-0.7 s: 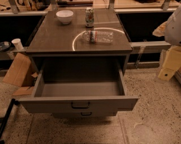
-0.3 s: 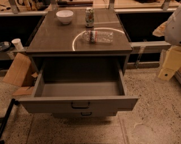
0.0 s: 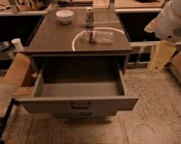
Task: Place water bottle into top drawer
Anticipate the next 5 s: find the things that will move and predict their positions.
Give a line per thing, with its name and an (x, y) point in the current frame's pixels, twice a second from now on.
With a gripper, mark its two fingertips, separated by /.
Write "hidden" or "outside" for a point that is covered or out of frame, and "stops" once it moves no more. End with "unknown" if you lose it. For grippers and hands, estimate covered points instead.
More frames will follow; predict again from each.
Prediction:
clear plastic water bottle: (98, 37) (98, 37) (98, 37) (98, 37) (98, 37) (98, 37) (98, 37) (98, 37) (98, 37) (95, 37) (92, 41)
robot gripper: (151, 75)/(145, 30) (133, 64)/(130, 27) (117, 58)/(119, 25) (113, 55)/(114, 23) (105, 50)/(108, 20) (97, 46)/(102, 19) (94, 46)/(101, 22) (92, 45)/(99, 25) (90, 42)/(94, 30) (89, 41)/(92, 33) (87, 44)/(89, 35)

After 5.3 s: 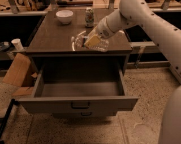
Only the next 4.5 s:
clear plastic water bottle: (90, 44) (85, 50) (83, 54) (76, 68) (73, 75) (71, 80) (71, 85) (71, 85) (72, 82) (72, 81)
robot gripper: (84, 47)/(87, 37) (80, 53)/(82, 43) (77, 58)/(79, 48) (70, 71)/(73, 62) (66, 78)/(69, 70) (64, 84)/(67, 76) (64, 88)/(67, 80) (64, 88)/(67, 80) (65, 86)/(68, 78) (63, 86)/(69, 76)

